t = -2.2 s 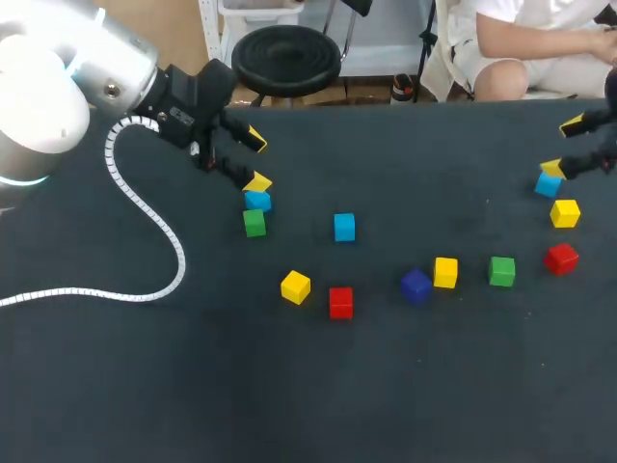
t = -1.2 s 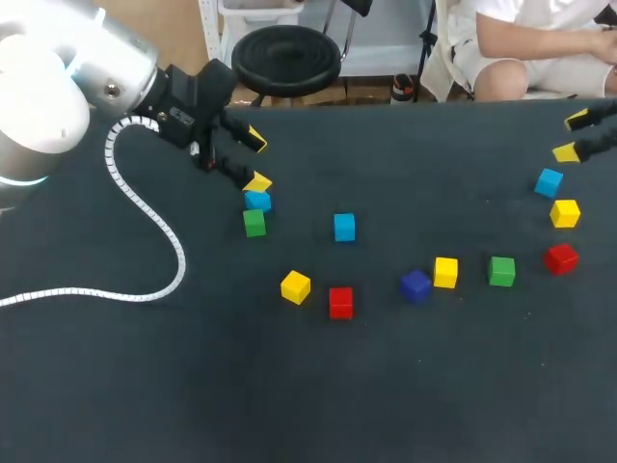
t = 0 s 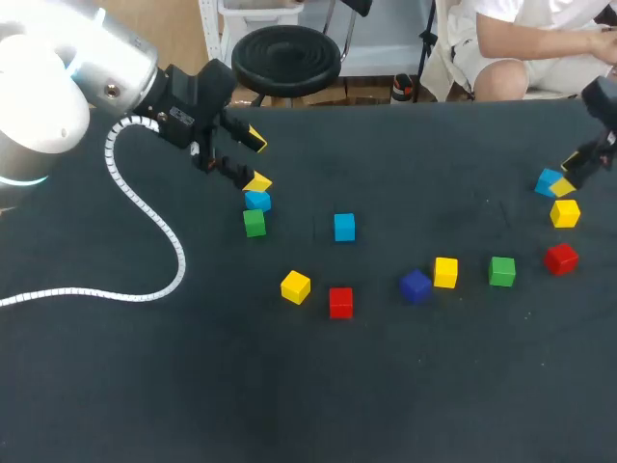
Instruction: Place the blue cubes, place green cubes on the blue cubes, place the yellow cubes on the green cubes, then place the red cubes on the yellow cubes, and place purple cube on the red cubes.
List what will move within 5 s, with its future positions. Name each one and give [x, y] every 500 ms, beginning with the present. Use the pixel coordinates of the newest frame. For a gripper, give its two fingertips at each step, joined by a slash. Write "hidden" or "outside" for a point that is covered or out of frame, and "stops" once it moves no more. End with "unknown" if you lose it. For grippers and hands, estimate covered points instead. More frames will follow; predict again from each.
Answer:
light blue cube: [549, 182] [549, 182] [549, 182] [536, 170] [504, 153] [474, 150] [463, 146] [458, 144] stops
robot's right gripper: [557, 192]/[568, 171] [548, 194]/[556, 172] [548, 191]/[554, 172] [538, 173]/[539, 164] [512, 153]/[507, 142] [480, 153]/[470, 134] [579, 133]/[572, 102] [530, 137]/[520, 100] [488, 134]/[481, 101] [486, 142]/[476, 112] [462, 156]/[452, 124]

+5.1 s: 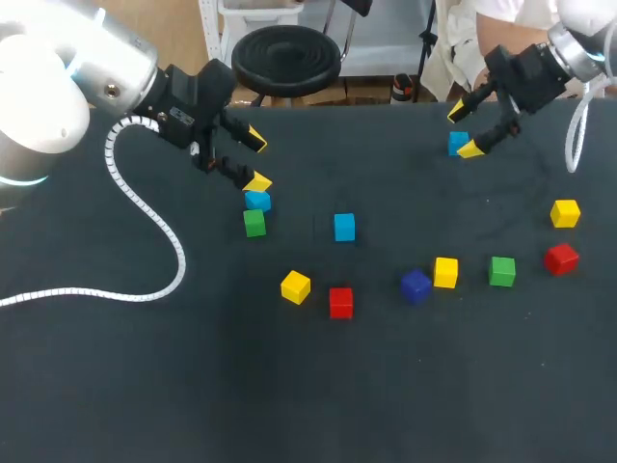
light blue cube: [458, 144] [458, 144] [458, 144] [458, 144] [455, 143] [449, 146] [445, 147] [421, 170] [407, 195] [400, 214] [400, 220]
robot's right gripper: [460, 154]/[452, 121] [467, 152]/[461, 119] [459, 157]/[456, 123] [458, 155]/[456, 129] [454, 145]/[453, 133] [444, 151]/[439, 140] [446, 152]/[441, 141] [423, 177]/[417, 167] [402, 204]/[396, 197] [402, 218]/[396, 210] [402, 219]/[397, 210]

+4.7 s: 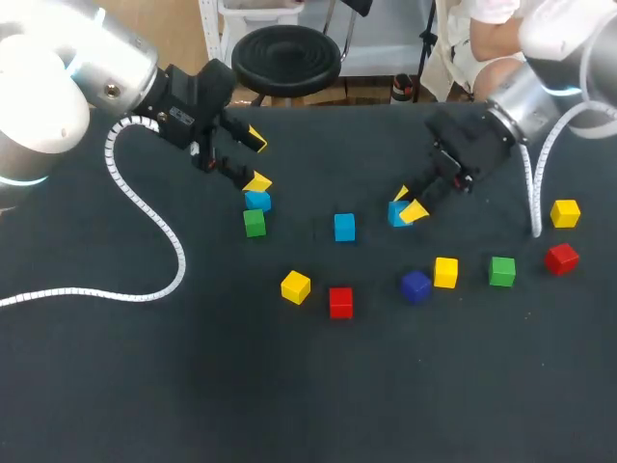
light blue cube: [401, 214] [399, 224] [396, 229] [392, 235] [389, 237] [387, 233] [384, 230] [380, 229] [375, 229] [371, 228] [370, 226]
robot's right gripper: [402, 219]/[396, 210] [401, 226]/[396, 217] [397, 255]/[391, 246] [393, 246]/[388, 233] [388, 250]/[387, 235] [388, 249]/[387, 234] [384, 235]/[383, 220] [377, 239]/[376, 225] [372, 237]/[371, 223] [370, 235]/[368, 222] [370, 230]/[369, 217]

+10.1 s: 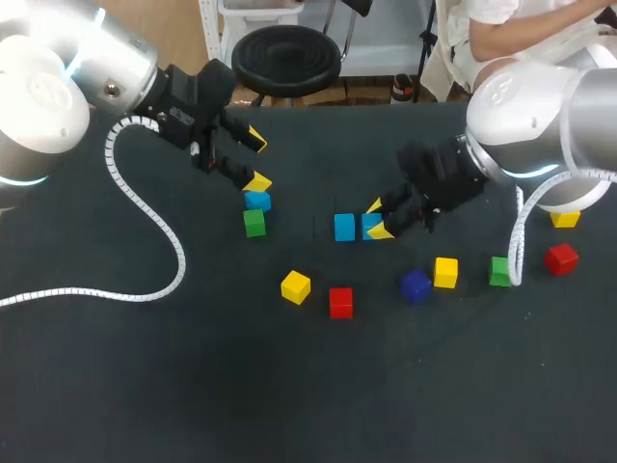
robot's left gripper: [262, 148]/[266, 184] [262, 148]/[266, 184] [262, 148]/[266, 184] [262, 148]/[266, 184] [262, 148]/[266, 184] [262, 148]/[266, 184] [262, 147]/[266, 184] [260, 129]/[276, 166] [253, 149]/[271, 181] [251, 152]/[270, 184] [248, 163]/[269, 186]
robot's right gripper: [371, 233]/[370, 220] [372, 238]/[370, 217] [375, 240]/[372, 200] [400, 233]/[398, 190] [418, 222]/[413, 177] [427, 220]/[421, 173] [431, 222]/[426, 175] stops

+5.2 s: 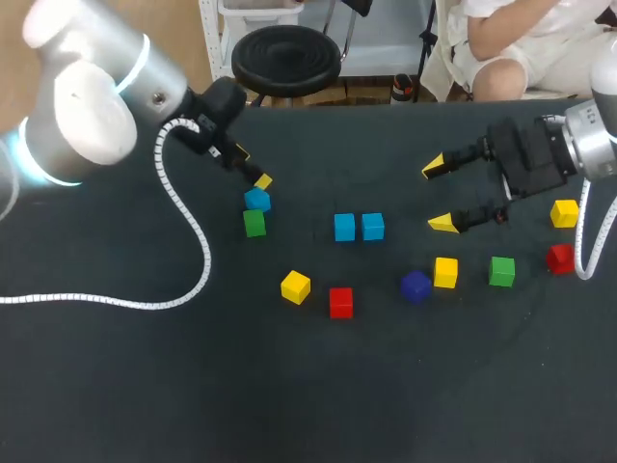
light blue cube: [257, 201] [257, 201] [257, 201] [257, 201] [257, 201] [262, 204] [271, 208] [280, 211] [288, 211] stops
robot's left gripper: [246, 160]/[266, 183] [243, 175]/[259, 204] [250, 177]/[268, 206] [244, 183]/[265, 212] [247, 187]/[269, 217] [256, 199]/[263, 209] [265, 198]/[268, 210] [280, 200]/[281, 211] [285, 192]/[287, 215] [277, 186]/[289, 220] [277, 194]/[292, 226]

